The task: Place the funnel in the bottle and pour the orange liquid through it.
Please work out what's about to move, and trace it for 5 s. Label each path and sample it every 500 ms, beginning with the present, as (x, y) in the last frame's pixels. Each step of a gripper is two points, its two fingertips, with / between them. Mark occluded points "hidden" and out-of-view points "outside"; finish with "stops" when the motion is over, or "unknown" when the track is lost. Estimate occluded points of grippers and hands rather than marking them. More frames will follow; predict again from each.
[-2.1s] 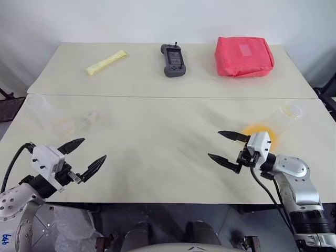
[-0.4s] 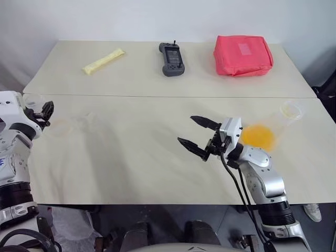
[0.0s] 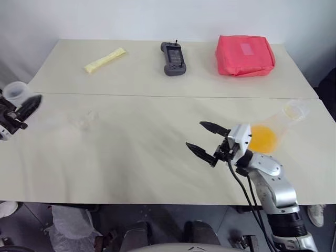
small clear conical bottle: (32, 107) (159, 120) (180, 124) (174, 126) stops
clear plastic funnel: (87, 121) hidden (87, 121) hidden (87, 121) (89, 120) (96, 117) (120, 105) (157, 96) (167, 100) (176, 103)
left gripper: (1, 89)/(42, 95) (160, 101)/(174, 114) (176, 108)/(186, 128) (120, 100)/(136, 120) (85, 113)/(107, 122) (84, 121)/(104, 122) (94, 117)/(105, 117) (114, 106)/(117, 107) (152, 96)/(152, 103) (168, 93)/(165, 110) (174, 90)/(171, 115)
right gripper: (200, 122)/(186, 143) (233, 137)/(217, 156) (232, 137)/(215, 156) (215, 122)/(201, 144) (207, 120)/(196, 143) (204, 122)/(195, 147) (202, 126)/(193, 152) (211, 129)/(199, 152) (222, 134)/(207, 153) (223, 135)/(206, 152) (231, 136)/(211, 152)

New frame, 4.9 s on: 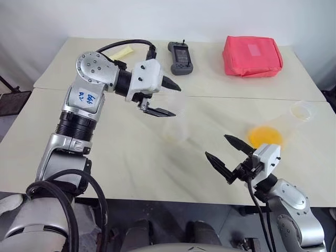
large clear conical flask: (273, 128) (273, 128) (273, 128) (273, 128) (273, 128) (244, 103) (204, 91) (203, 74) (201, 66) (207, 64) (207, 63)
left gripper: (181, 90)/(176, 115) (144, 89)/(153, 114) (138, 110)/(146, 130) (142, 119)/(150, 140) (142, 118)/(152, 140) (138, 115)/(149, 137) (135, 115)/(149, 135) (139, 116)/(152, 137) (141, 116)/(154, 137) (142, 117)/(155, 137) (142, 114)/(156, 134)
right gripper: (224, 135)/(205, 152) (260, 140)/(236, 152) (315, 144)/(284, 144) (308, 116)/(279, 113) (303, 107)/(272, 105) (269, 84)/(239, 83) (198, 67)/(185, 87) (183, 64)/(181, 94) (177, 64)/(181, 93) (181, 64)/(186, 94) (181, 65)/(187, 95)

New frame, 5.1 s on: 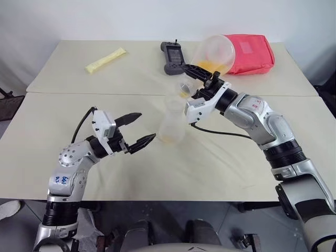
large clear conical flask: (207, 63) (206, 63) (205, 62) (205, 59) (205, 59) (205, 58) (205, 56) (205, 55) (205, 54) stops
left gripper: (142, 113)/(156, 133) (143, 113)/(157, 133) (144, 113)/(158, 133) (144, 113)/(159, 133) (145, 112)/(160, 131) (146, 111)/(160, 131) (146, 111)/(161, 131) stops

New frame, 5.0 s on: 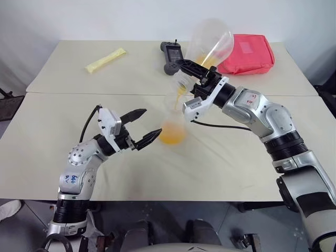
large clear conical flask: (205, 52) (205, 50) (205, 51) (205, 53) (205, 50) (205, 50) (204, 54) (202, 59) (228, 68) (260, 99) (267, 116)
right gripper: (176, 61)/(184, 89) (175, 59)/(184, 88) (176, 62)/(185, 90) (176, 64)/(185, 91) (176, 60)/(185, 89) (176, 61)/(185, 89) (177, 61)/(184, 89) (178, 61)/(183, 90) (227, 53)/(210, 73) (282, 80)/(251, 83) (303, 70)/(275, 75)

